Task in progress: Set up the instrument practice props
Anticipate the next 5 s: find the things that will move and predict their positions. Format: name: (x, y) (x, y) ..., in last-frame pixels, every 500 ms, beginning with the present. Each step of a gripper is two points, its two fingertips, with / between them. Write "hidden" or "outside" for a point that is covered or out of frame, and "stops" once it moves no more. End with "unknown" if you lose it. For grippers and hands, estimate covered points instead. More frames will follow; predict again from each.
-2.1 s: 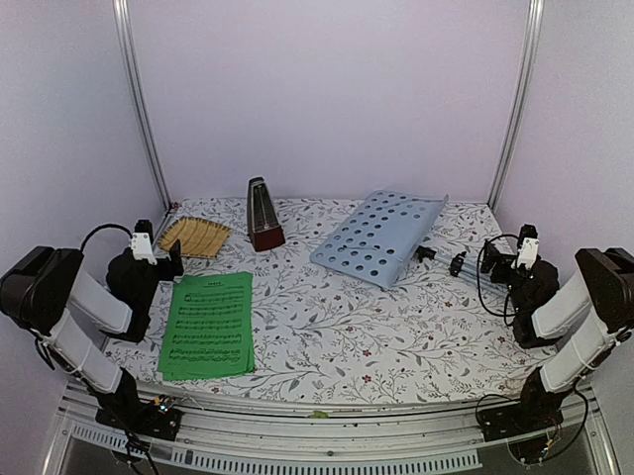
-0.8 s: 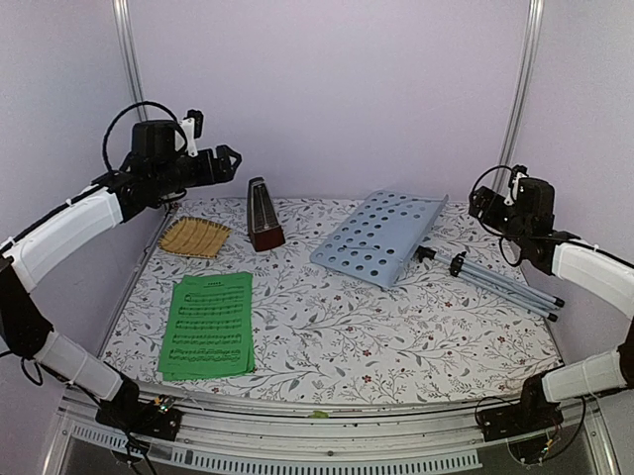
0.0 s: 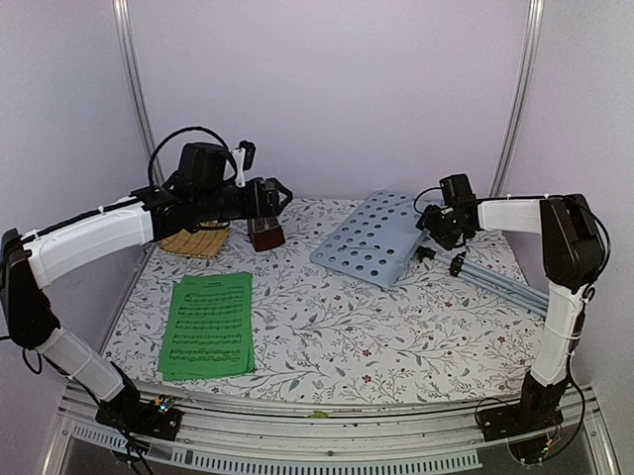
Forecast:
light blue music stand: (402, 247) (402, 247) (398, 246) (389, 239) (364, 195) (338, 177) (311, 159) (294, 145) (294, 139) (300, 134) (318, 130)
robot's left gripper: (258, 202)/(291, 197) (254, 219)/(285, 212) (255, 231)/(281, 222) (237, 249)/(256, 240) (258, 252)/(275, 250) (321, 222)/(335, 226) (337, 185)/(350, 189) (337, 183)/(345, 185) (331, 165)/(338, 167) (314, 162)/(324, 167) (326, 161)/(331, 164)
robot's right gripper: (419, 224)/(437, 238) (412, 223)/(424, 235) (413, 233)/(417, 240) (404, 226)/(406, 233) (386, 180)/(387, 190) (345, 142)/(344, 153) (327, 131)/(326, 143) (324, 129)/(323, 141) (323, 123)/(321, 134) (325, 121)/(323, 132) (339, 107)/(333, 135)

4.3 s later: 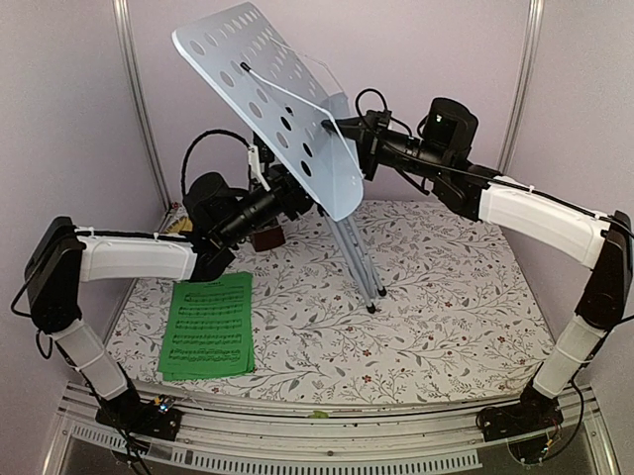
light blue music stand: (293, 136) (312, 131) (331, 127) (349, 123) (366, 121) (378, 117) (387, 109) (398, 111) (399, 111) (401, 112) (410, 125)
robot's left gripper: (315, 163)/(327, 169) (321, 162)/(326, 165) (331, 155)/(337, 158) (335, 148)/(342, 149) (350, 147)/(357, 149) (359, 150)/(366, 152) (363, 151)/(371, 154) (369, 144)/(377, 147) (367, 143)/(375, 146) (367, 143)/(376, 146) (381, 148)/(388, 152)
robot's right gripper: (324, 122)/(322, 133) (327, 121)/(325, 132) (394, 87)/(382, 128) (435, 179)/(448, 197) (373, 234)/(401, 233) (368, 224)/(401, 223) (369, 227)/(404, 225) (383, 226)/(418, 223) (397, 212)/(430, 212) (386, 204)/(418, 203) (396, 194)/(424, 187)

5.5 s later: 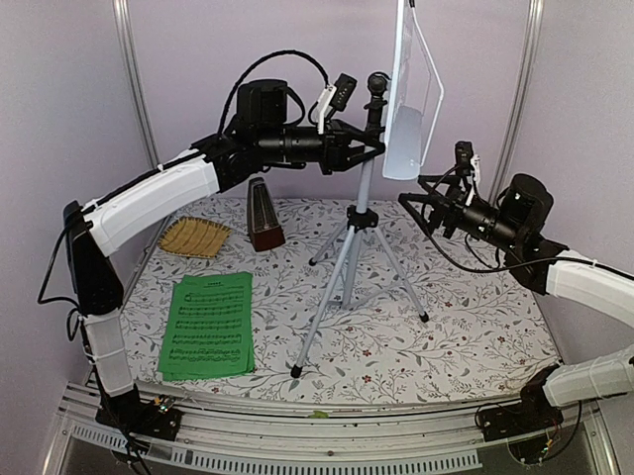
light blue music stand: (390, 148) (377, 131) (369, 121) (382, 103) (405, 86) (371, 83) (371, 82) (373, 85) (373, 84) (383, 89) (378, 87)
robot's left gripper: (377, 142)/(381, 146) (380, 151)/(381, 156) (378, 149)/(379, 155) (329, 112)/(344, 121) (308, 188)/(329, 191) (331, 202)/(350, 206) (338, 219)/(357, 223) (351, 200)/(372, 206) (361, 195)/(376, 200) (378, 198)/(384, 201) (372, 182)/(381, 186)
robot's right gripper: (401, 198)/(419, 180) (364, 207)/(369, 190) (356, 196)/(357, 191) (371, 182)/(377, 179) (381, 171)/(388, 170) (363, 169)/(372, 169) (362, 172)/(371, 171) (357, 167)/(374, 167) (350, 170)/(376, 169) (362, 177)/(400, 177) (386, 201)/(420, 192)

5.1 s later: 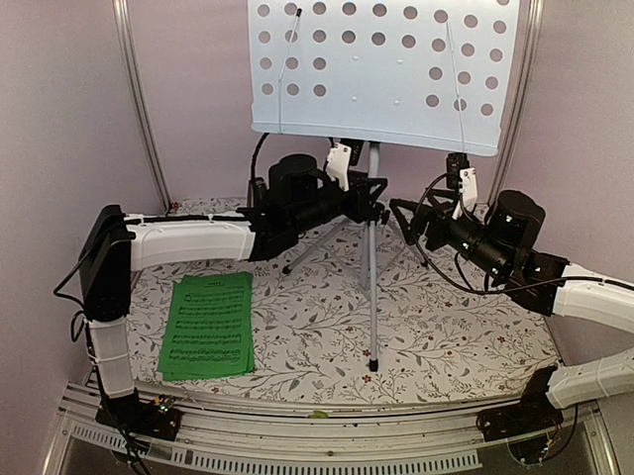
light blue music stand: (376, 87) (376, 87) (376, 88) (380, 90) (383, 91) (385, 93) (388, 95) (393, 100) stops
robot's left gripper: (373, 178)/(383, 182) (376, 171)/(382, 174) (380, 174)/(385, 177) (380, 177)/(384, 180) (382, 180)/(384, 185) (381, 181)/(384, 185) (385, 184)/(387, 188) (387, 188)/(389, 192) stops
robot's right gripper: (392, 202)/(425, 193) (404, 226)/(436, 210) (396, 238)/(423, 209) (384, 233)/(398, 211) (375, 237)/(384, 218) (377, 229)/(379, 225) (384, 232)/(387, 231) (387, 233)/(387, 236) (414, 206)/(417, 217) (401, 227)/(422, 210) (392, 247)/(406, 221)

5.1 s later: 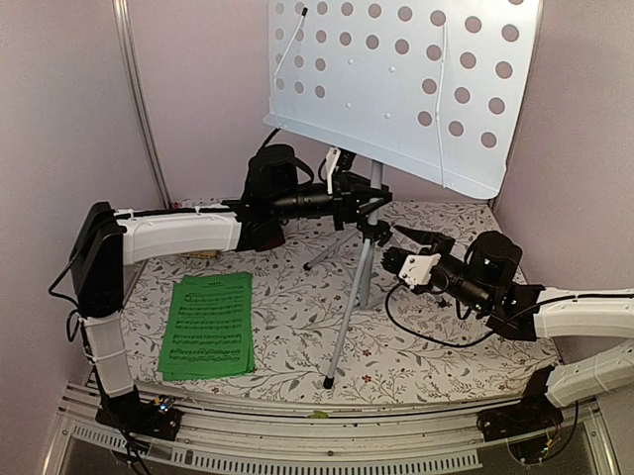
robot's right gripper: (386, 252)/(397, 227) (381, 245)/(385, 235) (384, 241)/(387, 238) (387, 240)/(388, 242) (389, 237)/(388, 242) (420, 200)/(432, 206) (397, 239)/(418, 212) (383, 255)/(391, 232) (382, 241)/(384, 237) (385, 242)/(389, 239) (391, 242)/(392, 245)

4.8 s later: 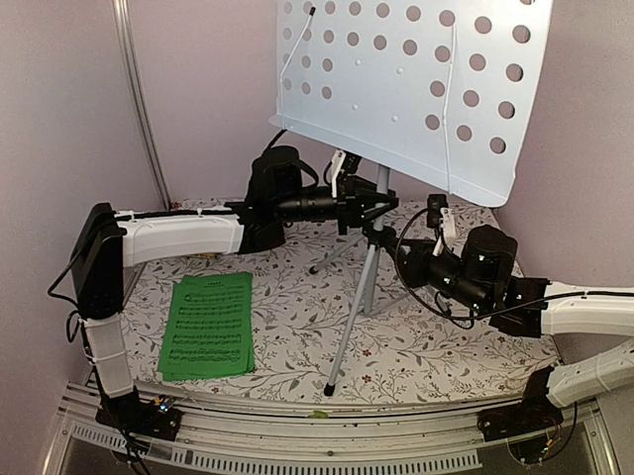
robot's right gripper: (388, 241)/(391, 241) (392, 243)/(392, 247) (400, 224)/(396, 245) (412, 209)/(425, 217) (405, 234)/(422, 215) (395, 251)/(404, 228) (382, 254)/(386, 241) (384, 246)/(387, 241) (387, 243)/(391, 242) (390, 245)/(389, 249) (391, 240)/(390, 247)

